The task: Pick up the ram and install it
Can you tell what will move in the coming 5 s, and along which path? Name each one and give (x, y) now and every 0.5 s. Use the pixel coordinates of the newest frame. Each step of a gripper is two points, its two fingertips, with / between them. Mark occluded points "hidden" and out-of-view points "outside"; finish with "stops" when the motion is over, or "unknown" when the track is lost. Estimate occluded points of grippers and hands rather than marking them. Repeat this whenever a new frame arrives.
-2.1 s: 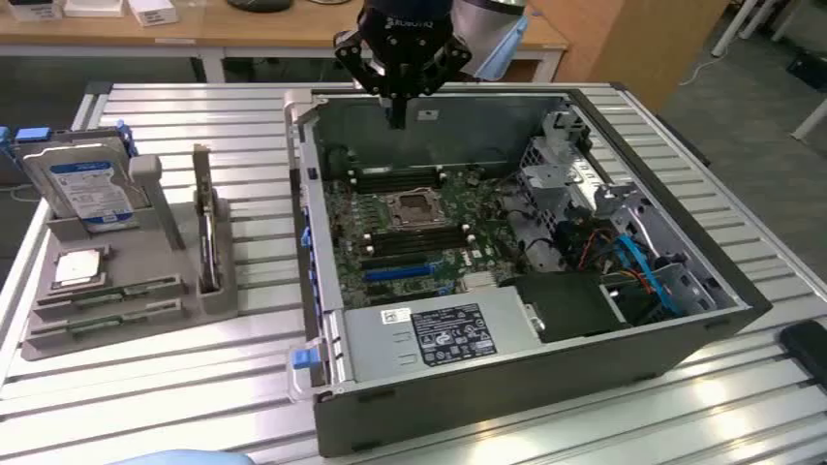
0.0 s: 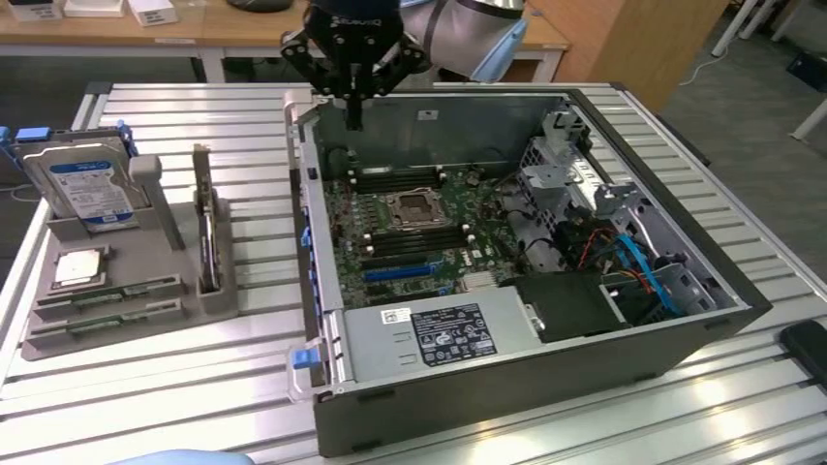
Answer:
gripper: (352, 124)/(352, 124) (330, 125)/(330, 125) (308, 127)/(308, 127) (285, 128)/(284, 128) (261, 129)/(261, 129) (236, 131)/(236, 131) (211, 133)/(211, 133) (186, 134)/(186, 134) (154, 137)/(154, 137) (126, 139)/(126, 139) (98, 140)/(98, 140)

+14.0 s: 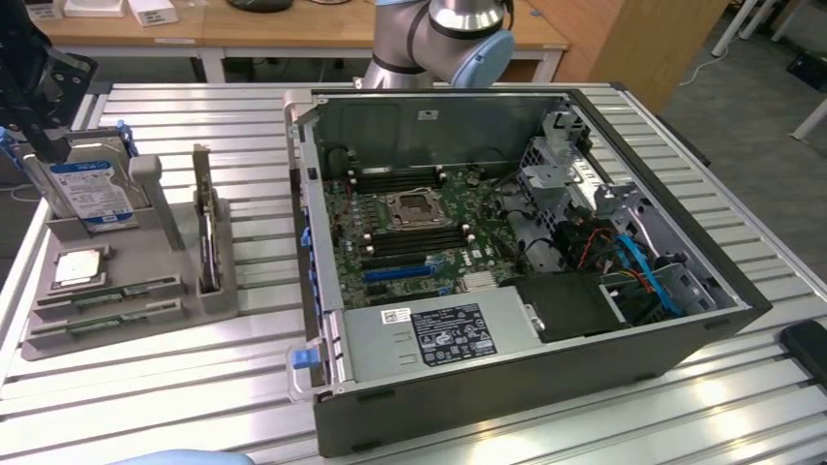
gripper: (59, 155)/(59, 155) (59, 155)/(59, 155) (59, 155)/(59, 155) (68, 155)/(50, 156) (72, 155)/(46, 156) (74, 159)/(48, 159) (78, 166)/(52, 166) (82, 174)/(57, 174) (86, 181)/(61, 181) (89, 188)/(66, 188) (93, 194)/(70, 195)

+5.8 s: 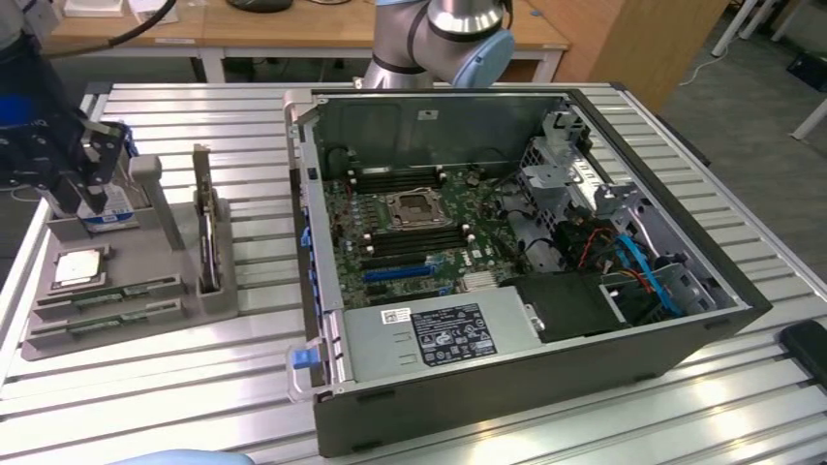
gripper: (99, 205)/(76, 205) (102, 211)/(80, 212) (106, 217)/(84, 218) (108, 222)/(86, 222) (108, 222)/(86, 222) (108, 221)/(86, 223) stops

